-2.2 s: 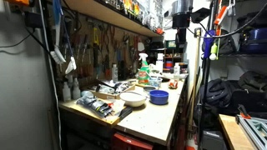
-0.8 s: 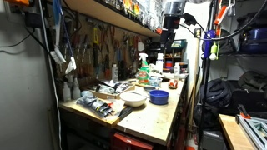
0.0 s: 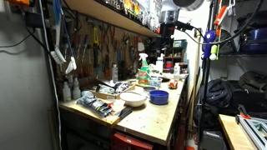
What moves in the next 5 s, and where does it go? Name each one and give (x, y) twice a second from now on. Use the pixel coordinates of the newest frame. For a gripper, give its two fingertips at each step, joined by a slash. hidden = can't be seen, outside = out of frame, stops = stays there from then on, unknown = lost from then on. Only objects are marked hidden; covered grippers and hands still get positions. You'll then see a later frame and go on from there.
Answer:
gripper: (167, 55)/(159, 57) (168, 65)/(160, 67) (168, 66)/(160, 68) (162, 63)/(155, 66) (162, 65)/(155, 67) (165, 67)/(158, 69) (164, 68)/(158, 70) (157, 73)/(154, 76) (155, 76)/(153, 79) (155, 78)/(153, 80) (154, 80)/(154, 81)

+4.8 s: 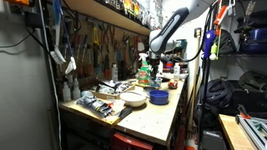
gripper: (155, 79)/(153, 81) (154, 80)/(154, 81) (153, 76)/(153, 77) (151, 70)/(150, 71) (155, 72)/(154, 75) (156, 73)/(153, 77) (156, 73)/(152, 76) (158, 75)/(154, 76) (160, 77)/(156, 78) (160, 79)/(156, 79) (159, 81)/(157, 81)

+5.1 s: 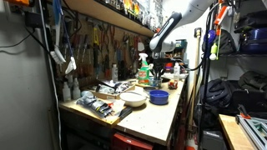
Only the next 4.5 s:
small light blue packet: (154, 81) (154, 81) (153, 80) (152, 79) (148, 74) (143, 74) (144, 77) (147, 79) (148, 81) (150, 83)
gripper: (159, 80)/(157, 81) (157, 79)/(156, 79) (157, 79)/(155, 78) (156, 77)/(154, 77) (155, 72)/(153, 72) (148, 72)/(147, 71) (146, 76)/(145, 76) (151, 78)/(150, 78) (154, 81)/(153, 80) (154, 82)/(153, 82)

